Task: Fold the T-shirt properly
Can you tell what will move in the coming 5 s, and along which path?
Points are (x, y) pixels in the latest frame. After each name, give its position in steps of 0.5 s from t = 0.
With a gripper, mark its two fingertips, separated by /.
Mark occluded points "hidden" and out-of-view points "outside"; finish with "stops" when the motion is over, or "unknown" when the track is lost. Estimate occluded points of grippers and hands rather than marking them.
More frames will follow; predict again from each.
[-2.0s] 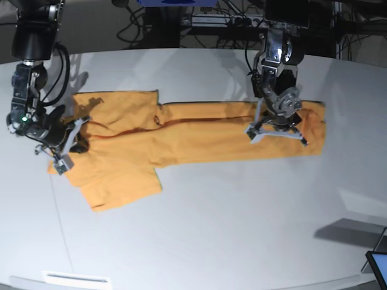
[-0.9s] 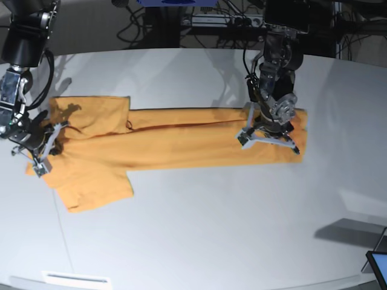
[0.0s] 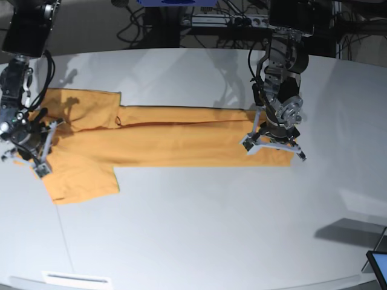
robot's left gripper: (279, 141)/(279, 141) (302, 165)/(292, 155) (314, 163)/(301, 152) (328, 158)/(315, 148) (326, 151)/(314, 140) (325, 147)/(313, 137) (328, 148)/(316, 137) (328, 148)/(316, 138) (327, 149)/(315, 138) (326, 149)/(314, 138) (319, 148)/(307, 137)
robot's right gripper: (49, 153)/(45, 155) (52, 187)/(38, 194) (77, 189)/(58, 199) (75, 194)/(48, 204) (76, 197)/(49, 205) (84, 192)/(57, 198) (72, 194)/(68, 195) (66, 192)/(66, 192) (58, 199)/(58, 200) (42, 191)/(41, 191) (46, 177)/(45, 177)

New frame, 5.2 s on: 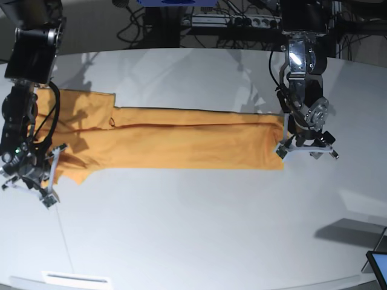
robot's left gripper: (315, 149)/(303, 137) (309, 148)/(297, 137) (305, 144)/(294, 133) (306, 144)/(295, 133) (307, 144)/(296, 133) (316, 152)/(305, 141) (335, 157)/(323, 147) (348, 156)/(321, 148) (352, 149)/(329, 144) (348, 141)/(325, 136) (331, 135)/(309, 132)
robot's right gripper: (45, 175)/(44, 175) (47, 152)/(47, 152) (42, 150)/(41, 150) (53, 128)/(53, 128) (57, 117)/(45, 125) (43, 134)/(28, 144) (28, 160)/(13, 170) (34, 170)/(18, 180) (56, 164)/(52, 166) (80, 138)/(80, 138) (83, 135)/(83, 136)

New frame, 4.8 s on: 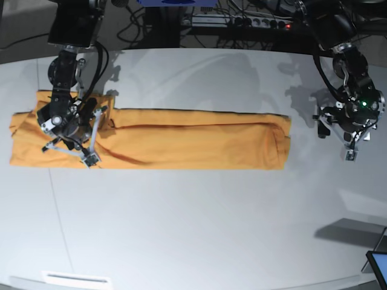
orange T-shirt: (143, 137) (143, 137) (143, 137) (143, 137) (143, 137) (143, 137) (143, 137) (142, 137) (142, 134) (139, 132) (135, 131)
robot's left gripper: (339, 135)/(317, 132) (321, 140)/(300, 137) (314, 139)/(299, 141) (296, 150)/(281, 151) (284, 158)/(272, 162) (264, 156)/(253, 160) (262, 148)/(258, 150) (254, 147)/(252, 148) (261, 142)/(260, 142) (251, 141)/(250, 141) (239, 151)/(237, 150)

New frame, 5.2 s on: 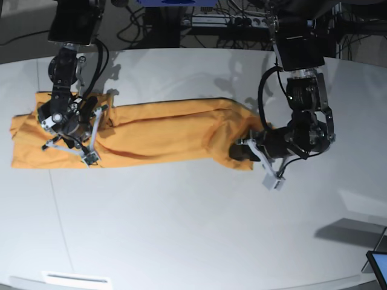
orange T-shirt: (133, 132) (123, 136) (107, 140) (101, 141) (98, 141) stops
robot's left gripper: (230, 152)/(228, 152) (212, 163)/(211, 163) (176, 168)/(174, 169) (144, 155)/(142, 155) (138, 165)/(136, 166) (136, 165)/(135, 166) (131, 175)/(120, 175) (157, 200)/(144, 198) (175, 189)/(174, 189) (150, 180)/(150, 180) (143, 169)/(143, 169)

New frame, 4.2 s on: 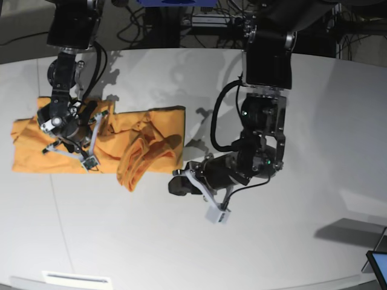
robot's left gripper: (169, 186)/(169, 186) (151, 172)/(150, 172) (129, 165)/(128, 165) (118, 160)/(118, 160) (106, 189)/(106, 189) (154, 171)/(154, 171) (187, 178)/(187, 178) (214, 171)/(213, 171) (221, 166)/(221, 166) (228, 156)/(228, 156) (228, 157)/(228, 157)
robot's right gripper: (86, 137)/(86, 137) (86, 137)/(86, 137) (86, 137)/(86, 137) (87, 137)/(86, 137) (84, 138)/(84, 138) (79, 134)/(73, 137) (69, 156)/(59, 162) (118, 141)/(110, 151) (137, 127)/(130, 137) (140, 120)/(129, 134) (151, 119)/(139, 133)

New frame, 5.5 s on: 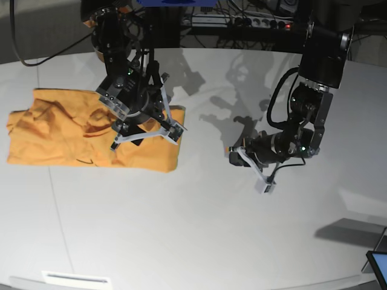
robot's left gripper: (228, 157)/(228, 157) (228, 157)/(228, 157) (228, 156)/(228, 156) (229, 156)/(229, 156) (229, 157)/(229, 157) (229, 159)/(229, 159) (229, 159)/(229, 159) (212, 173)/(212, 173) (165, 155)/(165, 155) (153, 140)/(153, 140) (164, 138)/(164, 138)
robot's right gripper: (154, 119)/(143, 133) (153, 119)/(146, 129) (150, 122)/(149, 123) (104, 128)/(104, 129) (84, 140)/(84, 140) (81, 118)/(80, 119) (83, 112)/(68, 123) (77, 139)/(65, 148) (83, 150)/(69, 160) (95, 150)/(81, 160) (108, 139)/(95, 149)

